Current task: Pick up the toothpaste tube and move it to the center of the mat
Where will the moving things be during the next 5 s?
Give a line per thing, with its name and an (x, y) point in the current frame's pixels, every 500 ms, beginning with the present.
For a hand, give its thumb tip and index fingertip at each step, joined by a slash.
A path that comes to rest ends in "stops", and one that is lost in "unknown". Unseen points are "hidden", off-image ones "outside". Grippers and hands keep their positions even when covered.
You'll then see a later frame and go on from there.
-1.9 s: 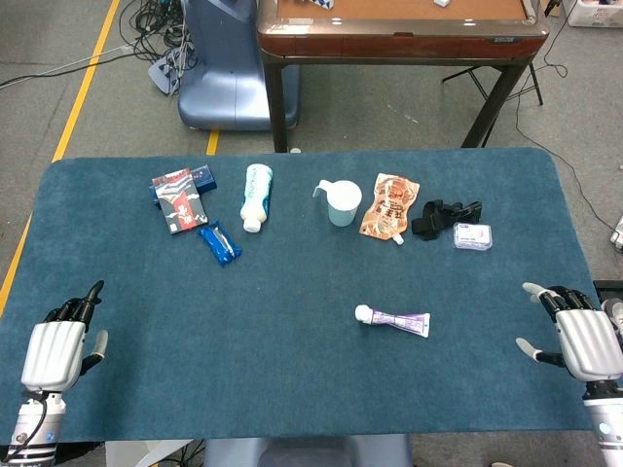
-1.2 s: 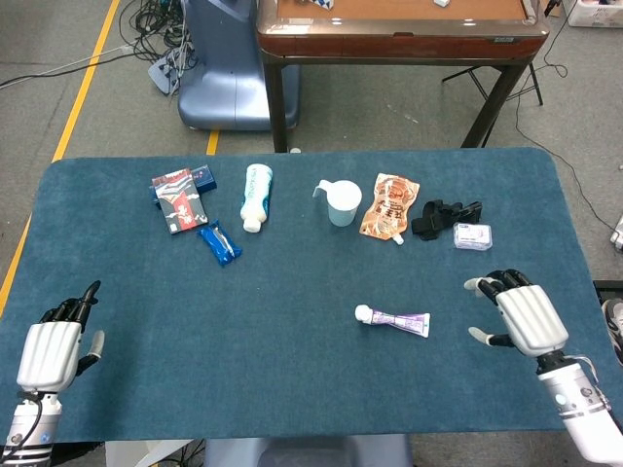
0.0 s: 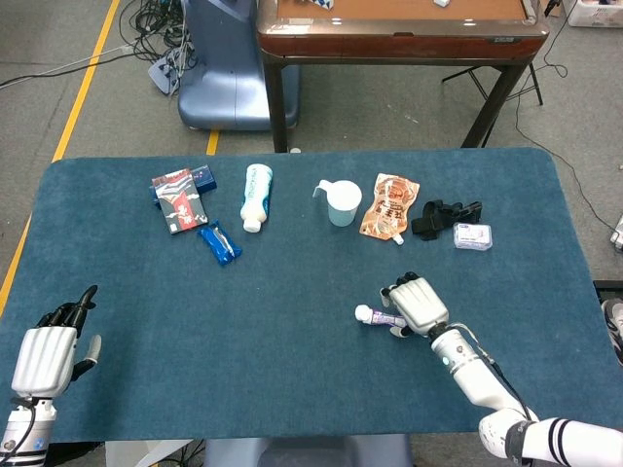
purple and white toothpaste tube: (393, 320) (393, 320) (390, 317) (386, 313) (378, 305) (356, 300) (342, 299) (341, 299) (343, 296) stops
left robot hand: (96, 337)/(95, 286) (94, 338)/(92, 287) (92, 339)/(89, 288) (106, 331)/(108, 281) (160, 320)/(179, 275) (223, 326)/(254, 292) (268, 328)/(306, 302) (270, 325)/(309, 298) (263, 322)/(298, 294) (259, 318)/(294, 290) (239, 305)/(265, 267)
right robot hand: (392, 330)/(386, 302) (386, 330)/(382, 306) (385, 324)/(382, 306) (381, 320)/(376, 300) (376, 309)/(366, 291) (356, 305)/(342, 287) (340, 305)/(326, 287) (339, 304)/(326, 287) (340, 300)/(328, 283) (338, 297)/(327, 279) (340, 296)/(331, 277)

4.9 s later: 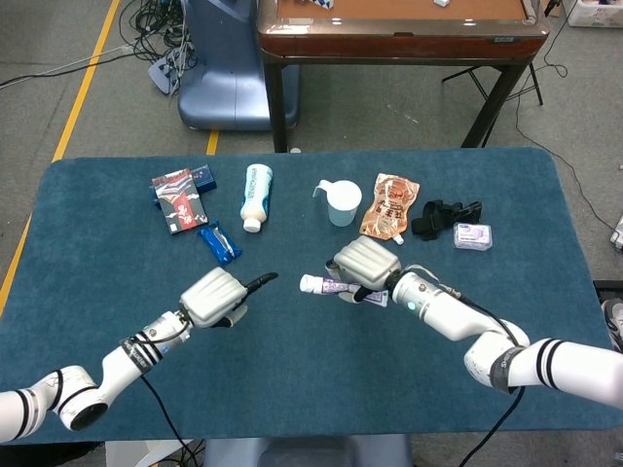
purple and white toothpaste tube: (345, 289) (339, 298) (309, 313) (272, 314) (259, 306) (256, 306) (252, 306) (277, 309) (300, 318) (282, 317) (283, 317)
left robot hand: (244, 307)/(276, 275) (220, 296)/(221, 235) (207, 260)/(219, 223) (232, 263)/(239, 220) (242, 265)/(246, 218) (249, 266)/(254, 219) (253, 266)/(260, 219) (243, 265)/(248, 216) (229, 274)/(231, 224) (207, 270)/(204, 218) (161, 280)/(149, 220)
right robot hand: (341, 295)/(331, 275) (335, 303)/(329, 282) (306, 318)/(304, 299) (269, 321)/(269, 300) (255, 311)/(256, 293) (249, 310)/(251, 291) (243, 308)/(247, 290) (271, 313)/(268, 295) (297, 323)/(288, 306) (312, 297)/(286, 252) (417, 283)/(413, 261)

